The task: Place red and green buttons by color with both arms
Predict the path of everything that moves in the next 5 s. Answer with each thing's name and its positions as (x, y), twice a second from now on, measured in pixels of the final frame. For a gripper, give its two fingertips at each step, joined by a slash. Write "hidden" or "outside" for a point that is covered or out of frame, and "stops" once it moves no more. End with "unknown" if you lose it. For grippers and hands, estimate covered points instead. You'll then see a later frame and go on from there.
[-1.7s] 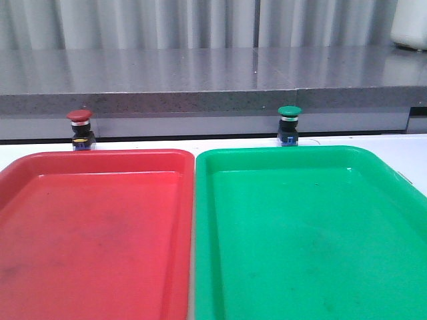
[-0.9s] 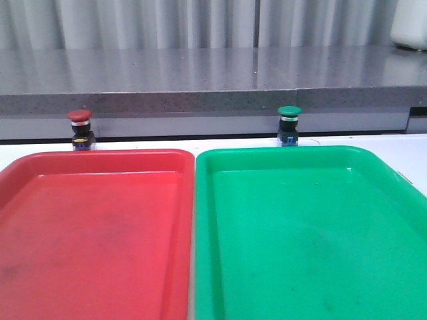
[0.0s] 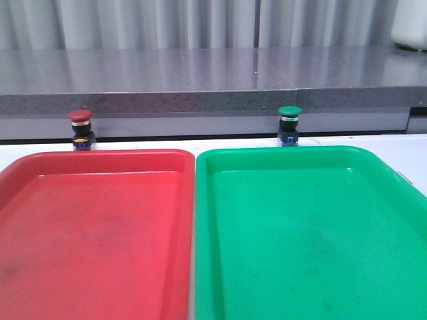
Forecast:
red push button: (81, 130) (81, 130) (81, 130) (81, 130) (81, 130) (81, 130) (81, 130) (81, 130) (76, 122) (67, 121) (66, 158)
robot's left gripper: outside outside outside outside outside/(20, 23) (55, 112)/(99, 111) (68, 128)/(107, 131) (76, 136)/(107, 138) (83, 135)/(101, 136) (60, 79)/(80, 79) (58, 108)/(82, 108)

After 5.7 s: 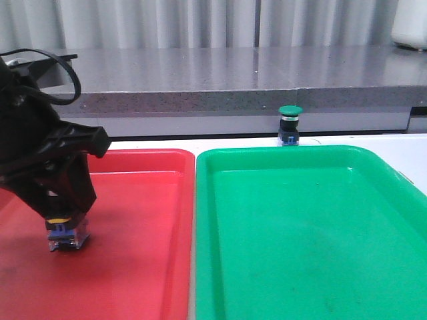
robot's left gripper: (71, 221)/(98, 220) (67, 223)/(104, 222) (60, 180)/(104, 177) (13, 98)/(14, 97) outside outside outside outside outside outside outside
robot's right gripper: outside outside outside outside outside outside outside outside outside (308, 68)/(345, 67) (277, 100)/(309, 99)

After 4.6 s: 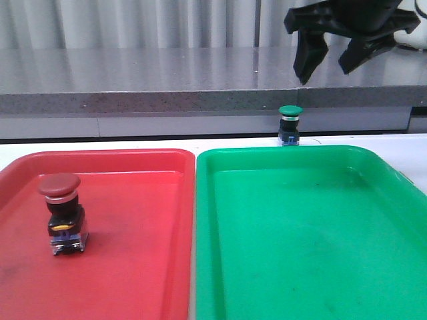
green push button: (289, 126) (289, 126) (289, 126) (291, 111) (297, 76) (306, 79) (321, 139) (327, 180) (326, 200) stops
robot's right gripper: (302, 74)/(338, 73) (275, 103)/(306, 102) (271, 126)/(302, 125) (276, 127)/(296, 127) (279, 90)/(300, 90) (287, 37)/(310, 38) (304, 130)/(333, 129) (308, 173)/(337, 174) (307, 200)/(337, 200) (302, 211)/(346, 211) (305, 142)/(354, 146)

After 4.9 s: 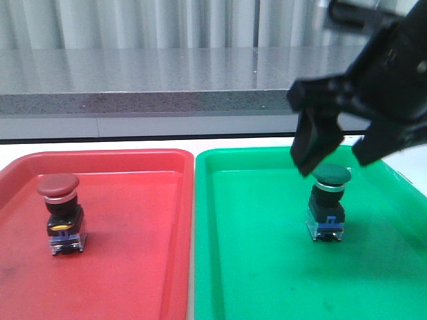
robot's right gripper: (301, 165)/(351, 167) (352, 78)/(352, 78) outside outside outside outside outside outside outside outside outside

